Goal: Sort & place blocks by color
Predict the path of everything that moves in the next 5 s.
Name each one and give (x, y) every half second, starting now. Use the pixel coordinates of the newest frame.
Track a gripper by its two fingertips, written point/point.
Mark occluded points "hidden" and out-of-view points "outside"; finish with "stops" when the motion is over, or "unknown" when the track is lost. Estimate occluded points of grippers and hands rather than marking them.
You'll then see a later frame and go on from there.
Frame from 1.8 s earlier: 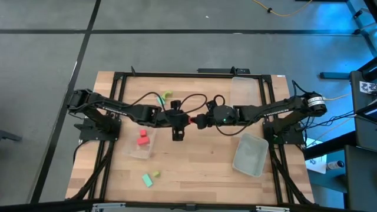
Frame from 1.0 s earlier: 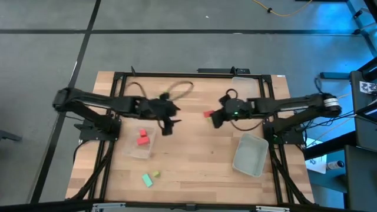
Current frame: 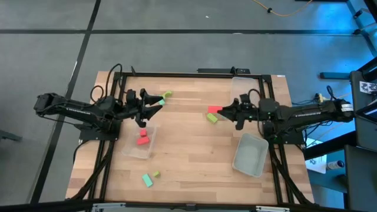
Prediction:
red block: (215, 110) (197, 118) (193, 117) (193, 117) (193, 117) (182, 115) (169, 113) (157, 114) (149, 133) hidden hidden
robot's left gripper: (163, 98)/(163, 106) (176, 109)/(176, 117) (189, 114)/(190, 122) (191, 114)/(191, 120) (191, 118)/(190, 119) (176, 107)/(176, 108) (158, 109)/(158, 111) (155, 115)/(155, 117) (128, 139)/(129, 141) (135, 148)/(135, 149) (139, 147)/(139, 149)
robot's right gripper: (217, 112)/(217, 110) (200, 120)/(200, 118) (196, 120)/(195, 118) (196, 120)/(195, 118) (196, 119)/(195, 117) (205, 118)/(205, 110) (208, 114)/(208, 106) stops

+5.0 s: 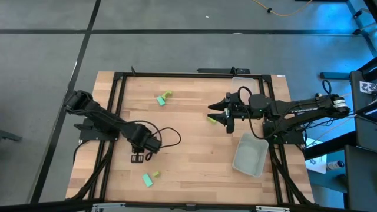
green rectangular block: (212, 118) (212, 118) (212, 118) (212, 118) (212, 118) hidden hidden hidden hidden (195, 128) (190, 126)
robot's left gripper: (139, 147)/(139, 149) (139, 145)/(138, 151) (147, 129)/(147, 137) (161, 98)/(161, 106) (163, 101)/(164, 109) (163, 99)/(164, 107) (162, 98)/(164, 105) (163, 98)/(164, 105) (162, 97)/(164, 105) (163, 99)/(163, 106) (169, 106)/(169, 114)
robot's right gripper: (208, 115)/(208, 107) (208, 115)/(208, 107) (208, 115)/(208, 107) (208, 115)/(208, 106) (208, 115)/(208, 106) (209, 109)/(212, 103) (208, 118)/(214, 113) (210, 122)/(216, 116) (212, 124)/(216, 120) (201, 132)/(203, 127) (188, 131)/(189, 126)

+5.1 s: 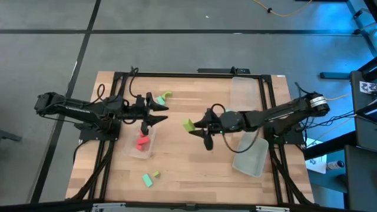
green rectangular block: (188, 125) (232, 140) hidden hidden hidden (251, 153) stops
robot's left gripper: (169, 109)/(168, 117) (168, 106)/(167, 113) (168, 105)/(167, 113) (168, 105)/(167, 113) (167, 105)/(167, 112) (161, 106)/(159, 112) (164, 105)/(163, 111) (165, 99)/(166, 104) (164, 92)/(169, 95) (167, 88)/(172, 92) (164, 95)/(169, 99)
robot's right gripper: (190, 132)/(190, 127) (234, 146)/(236, 142) (250, 156)/(254, 153) (249, 155)/(253, 153) (249, 158)/(260, 152) (208, 129)/(213, 124) (205, 114)/(201, 104) stops

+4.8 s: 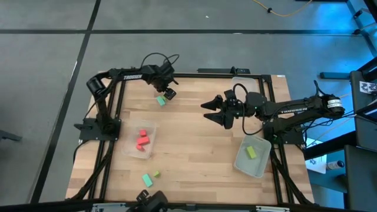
green arch block: (167, 94) hidden hidden (175, 88) (181, 99) (187, 111) (191, 116) (195, 116) (197, 117) (209, 118) (222, 117)
robot's left gripper: (165, 92)/(171, 96) (164, 95)/(169, 99) (165, 95)/(166, 96) (175, 89)/(176, 89) (187, 107)/(187, 108) (187, 113)/(187, 115) (198, 115)/(198, 117) (199, 115)/(199, 117) (199, 115)/(199, 117) (189, 112)/(189, 118) (173, 100)/(173, 105)
robot's right gripper: (204, 115)/(201, 106) (204, 115)/(201, 106) (204, 116)/(201, 106) (203, 117)/(201, 107) (201, 117)/(201, 104) (201, 120)/(201, 106) (197, 123)/(197, 110) (197, 120)/(197, 113) (196, 119)/(197, 114) (205, 118)/(205, 114) (229, 121)/(229, 116)

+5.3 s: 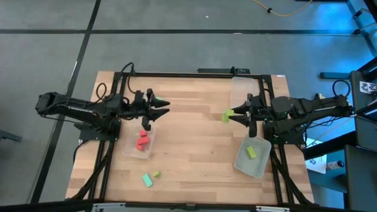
green arch block: (227, 115) (233, 139) (249, 160) hidden hidden hidden (250, 155) stops
robot's left gripper: (170, 104)/(170, 110) (170, 104)/(170, 110) (170, 104)/(170, 110) (170, 104)/(170, 110) (170, 104)/(170, 110) (170, 103)/(169, 109) (166, 102)/(165, 108) (167, 102)/(166, 108) (168, 104)/(167, 110) (170, 106)/(170, 112) (162, 141)/(163, 147)
robot's right gripper: (229, 117)/(229, 112) (234, 140)/(233, 137) (247, 164)/(249, 160) (248, 158)/(251, 154) (249, 158)/(253, 154) (253, 157)/(256, 151) (213, 137)/(214, 132) (204, 129)/(204, 122) stops

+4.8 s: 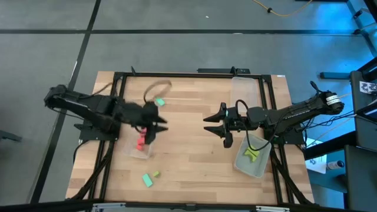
small green block: (156, 174) (156, 174) hidden hidden hidden hidden hidden (163, 156) (168, 143) (175, 126) (182, 110)
robot's left gripper: (167, 123)/(168, 129) (156, 164)/(157, 171) (156, 169)/(158, 179) (156, 169)/(159, 178) (157, 170)/(159, 179) (157, 171)/(158, 179) (158, 171)/(159, 175) (160, 166)/(160, 168) (167, 113)/(167, 115) (179, 109)/(179, 111) (179, 109)/(179, 111)
robot's right gripper: (204, 128)/(203, 120) (204, 129)/(203, 122) (204, 129)/(203, 122) (204, 130)/(203, 122) (204, 130)/(203, 122) (204, 130)/(203, 122) (204, 130)/(203, 122) (204, 130)/(203, 122) (205, 126)/(204, 118) (206, 125)/(205, 117) (196, 115)/(197, 109)

